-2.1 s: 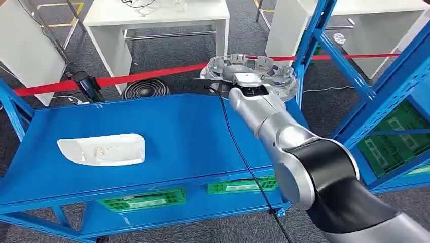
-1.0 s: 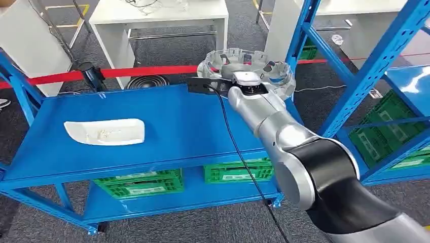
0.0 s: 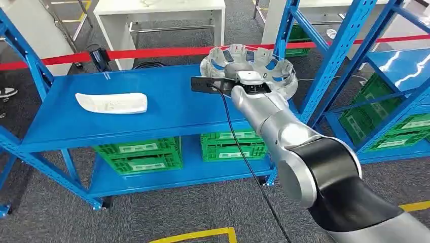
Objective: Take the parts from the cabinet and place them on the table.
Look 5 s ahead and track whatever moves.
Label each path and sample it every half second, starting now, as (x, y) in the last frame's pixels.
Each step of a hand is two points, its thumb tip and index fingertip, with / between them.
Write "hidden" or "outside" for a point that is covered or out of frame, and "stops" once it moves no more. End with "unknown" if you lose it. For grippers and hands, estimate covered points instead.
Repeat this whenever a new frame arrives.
silver wheel cover: (249, 72) (247, 73) (251, 71) (248, 70) (160, 87) (154, 95) (148, 103) (148, 104) (156, 102) (159, 97) (169, 95)
right robot hand: (230, 77)/(228, 64) (230, 78)/(229, 66) (232, 78)/(232, 66) (231, 77)/(230, 65) (159, 98)/(157, 85) (153, 108)/(150, 95) (147, 118)/(143, 105) (146, 121)/(142, 108) (152, 117)/(148, 104) (157, 115)/(153, 101) (166, 114)/(163, 101)

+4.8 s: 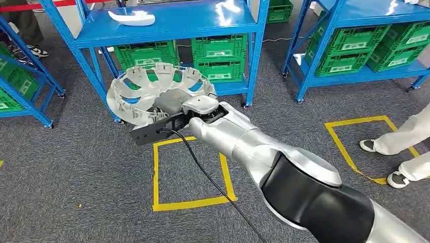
silver wheel cover: (161, 95) (179, 95) (188, 93) (188, 95) (193, 93) (192, 91) (199, 94) (197, 92) (196, 90) (195, 86) (194, 83)
right robot hand: (160, 113)/(157, 100) (173, 114)/(171, 101) (181, 111)/(179, 99) (183, 112)/(182, 99) (185, 111)/(184, 98) (185, 110)/(184, 97) (191, 111)/(189, 99) (190, 111)/(188, 98) (189, 108)/(188, 95) (187, 106)/(185, 92) (187, 103)/(185, 90)

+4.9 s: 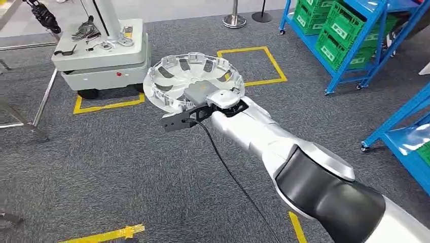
silver wheel cover: (194, 83) (195, 83) (202, 77) (208, 77) (210, 75) (215, 75) (213, 75) (218, 64) (215, 60) (218, 64) (218, 64)
right robot hand: (187, 103)/(185, 90) (187, 102)/(185, 89) (197, 96)/(196, 83) (202, 95)/(201, 81) (206, 94)/(206, 81) (209, 93)/(209, 80) (211, 94)/(211, 81) (212, 83)/(211, 69) (210, 79)/(210, 66) (211, 81)/(210, 68) (212, 83)/(211, 69)

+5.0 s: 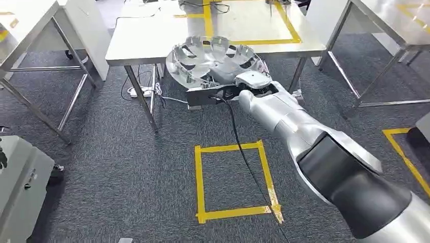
silver wheel cover: (218, 64) (221, 66) (223, 65) (222, 61) (227, 58) (225, 57) (226, 58) (224, 58) (227, 60) (225, 59) (230, 62)
right robot hand: (212, 83)/(211, 69) (215, 83)/(215, 70) (216, 83)/(217, 69) (216, 80)/(217, 66) (218, 77)/(218, 63) (218, 76)/(219, 63) (217, 75)/(218, 62) (216, 76)/(217, 62) (217, 75)/(218, 62) (216, 77)/(217, 63) (220, 77)/(221, 64)

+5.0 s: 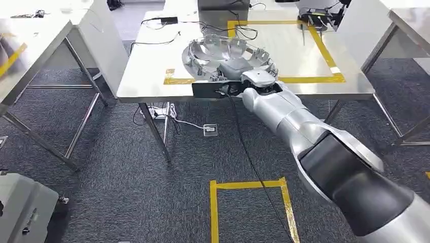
silver wheel cover: (230, 62) (244, 51) (257, 51) (268, 55) (276, 61) (282, 65) (282, 62) (280, 57) (272, 71) (261, 91) (261, 91)
right robot hand: (220, 77)/(221, 64) (229, 67)/(234, 53) (238, 63)/(243, 50) (249, 66)/(255, 53) (255, 68)/(262, 55) (259, 70)/(265, 57) (255, 69)/(259, 56) (251, 66)/(254, 52) (250, 66)/(253, 51) (247, 65)/(251, 47) (246, 64)/(251, 45)

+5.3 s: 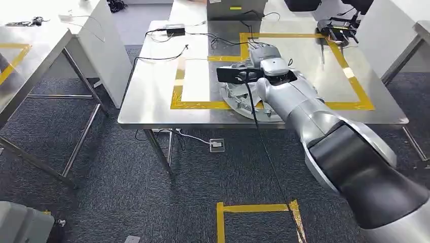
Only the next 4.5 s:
silver wheel cover: (261, 91) (262, 91) (252, 86) (247, 77) (245, 67) (243, 56) (242, 48) (240, 39) (239, 29) (238, 21)
right robot hand: (246, 64)/(251, 44) (245, 63)/(250, 43) (251, 64)/(256, 45) (252, 65)/(257, 46) (254, 65)/(259, 46) (250, 69)/(254, 53) (253, 71)/(255, 56) (255, 90)/(257, 75) (256, 110)/(259, 93) (258, 125)/(261, 108)

